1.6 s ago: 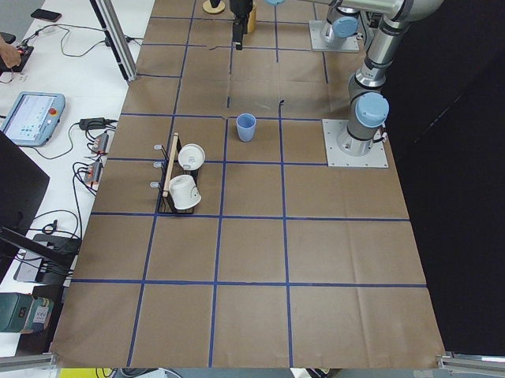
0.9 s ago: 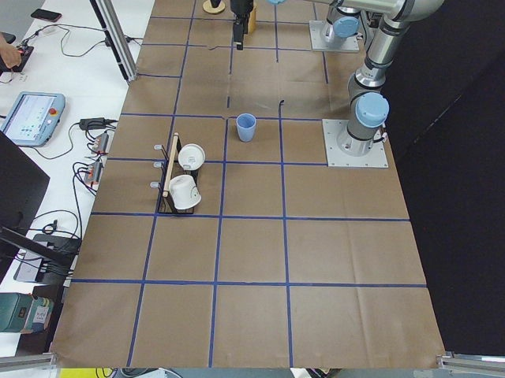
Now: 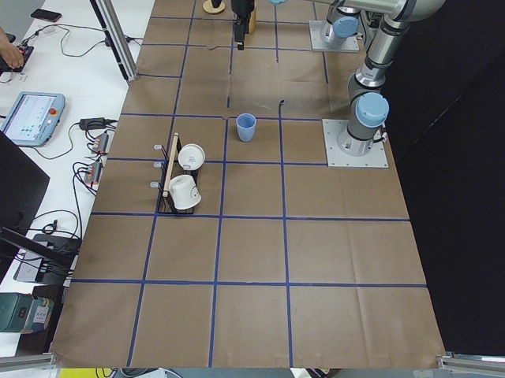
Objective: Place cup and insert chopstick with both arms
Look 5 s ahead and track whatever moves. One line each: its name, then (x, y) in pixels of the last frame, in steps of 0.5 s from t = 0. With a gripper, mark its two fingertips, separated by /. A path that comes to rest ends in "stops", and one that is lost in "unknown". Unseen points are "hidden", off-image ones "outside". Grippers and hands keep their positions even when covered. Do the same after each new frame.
light blue cup: (246, 128) (246, 128) (246, 128) (246, 128) (246, 128) (246, 127) (245, 124) (243, 120) (240, 103) (237, 81) (234, 70)
robot's left gripper: (240, 51)/(245, 36) (239, 56)/(244, 41) (236, 84)/(239, 68) (237, 105)/(240, 89) (242, 115)/(245, 100) (248, 120)/(250, 105) (249, 120)/(250, 111) (246, 113)/(246, 112) (240, 91)/(240, 90) (236, 65)/(236, 64) (236, 60)/(236, 60)

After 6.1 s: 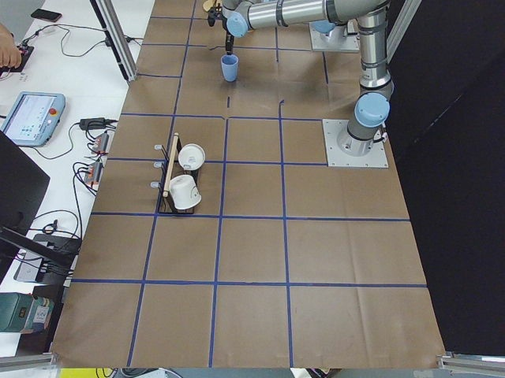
pink chopstick: hidden hidden hidden hidden hidden hidden (228, 14) (230, 26) (231, 34) (232, 43) (233, 50)
robot's left gripper: (230, 56)/(232, 49) (231, 42)/(236, 28) (236, 44)/(239, 29) (243, 45)/(244, 30) stops
robot's right gripper: outside outside outside outside outside outside outside (237, 8)/(236, 8) (237, 17)/(236, 17) (239, 26)/(238, 25) (238, 31)/(236, 30)

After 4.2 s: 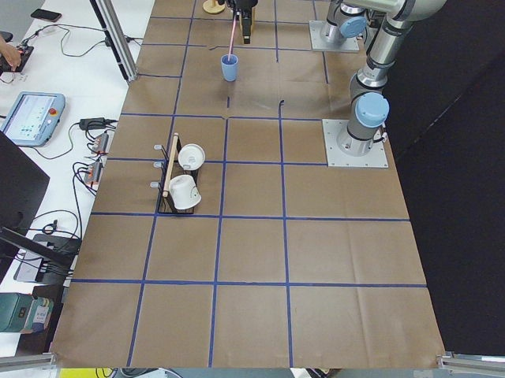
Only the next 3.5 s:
pink chopstick: (232, 39) (233, 46) (234, 53) stops
robot's right gripper: (238, 21)/(236, 20) (239, 28)/(238, 28) (239, 32)/(234, 30) (238, 23)/(223, 16) outside outside outside outside

